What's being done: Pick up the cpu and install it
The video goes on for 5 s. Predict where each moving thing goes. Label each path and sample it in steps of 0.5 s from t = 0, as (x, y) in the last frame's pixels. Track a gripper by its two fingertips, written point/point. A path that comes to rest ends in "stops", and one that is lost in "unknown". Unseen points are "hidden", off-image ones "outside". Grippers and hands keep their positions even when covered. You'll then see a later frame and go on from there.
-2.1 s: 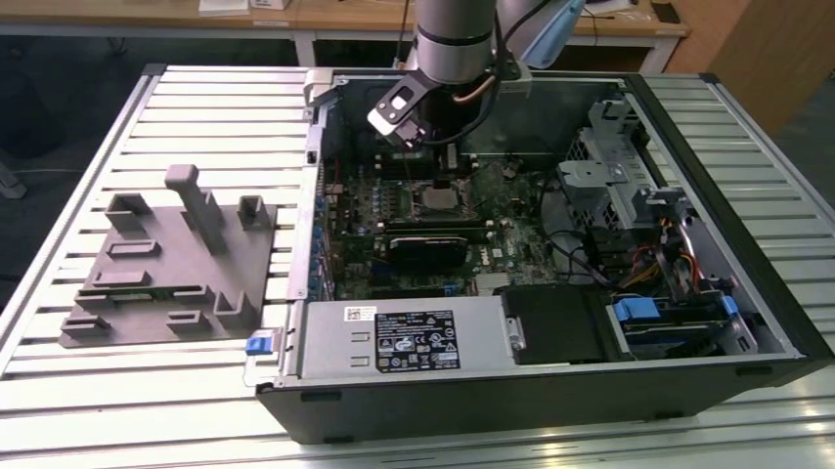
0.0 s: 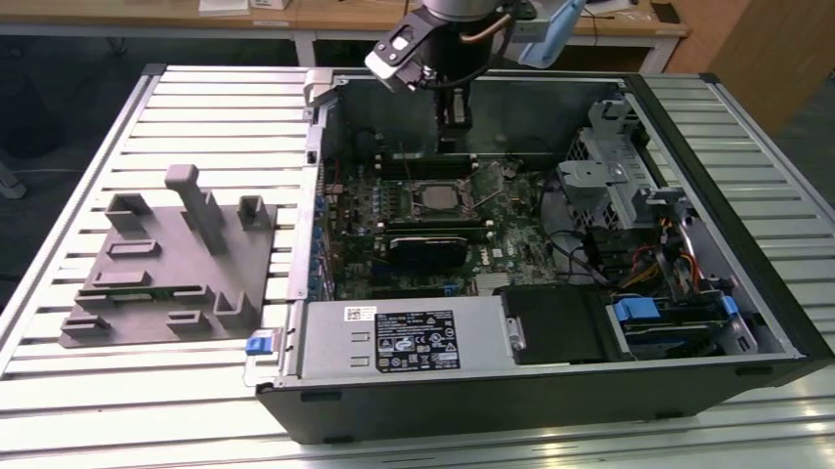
gripper: (446, 160)/(446, 160) (447, 164)/(447, 164) (460, 164)/(460, 164) (467, 166)/(467, 165) (475, 168)/(475, 167) (483, 170)/(483, 170) (492, 172)/(491, 171) (497, 173)/(497, 173) (502, 175)/(502, 174) (507, 175)/(507, 175) (512, 175)/(512, 175)

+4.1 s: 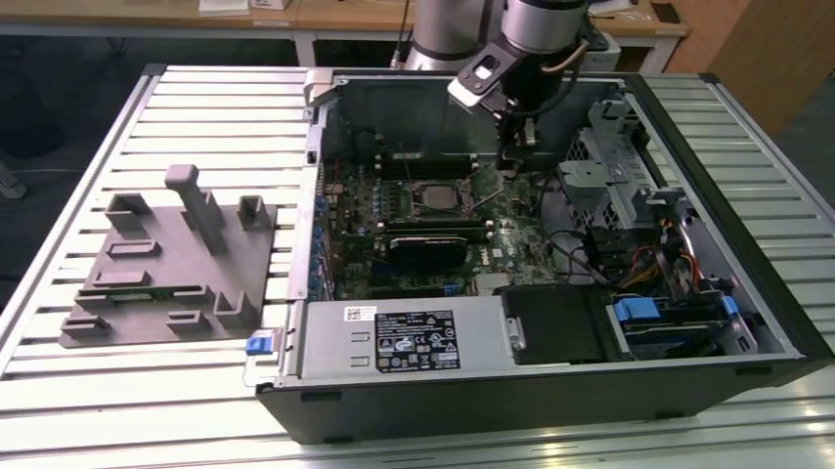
metal socket lever: (481, 201) (481, 201) (481, 201) (481, 201) (481, 201) (478, 198) (474, 195) (467, 193) stops
CPU socket retention bracket: (471, 182) (471, 182) (471, 182) (471, 182) (471, 182) (470, 182) (467, 182) (462, 181) (447, 191) (440, 197) (440, 198)
gripper: (503, 175)/(503, 175) (509, 175)/(509, 175) (512, 175)/(512, 175) (513, 177)/(513, 177) (512, 180)/(512, 180) (502, 180)/(502, 180) (490, 178)/(490, 178) (474, 179)/(474, 178) (466, 181)/(465, 181) (453, 185)/(453, 185) (451, 185)/(451, 185)

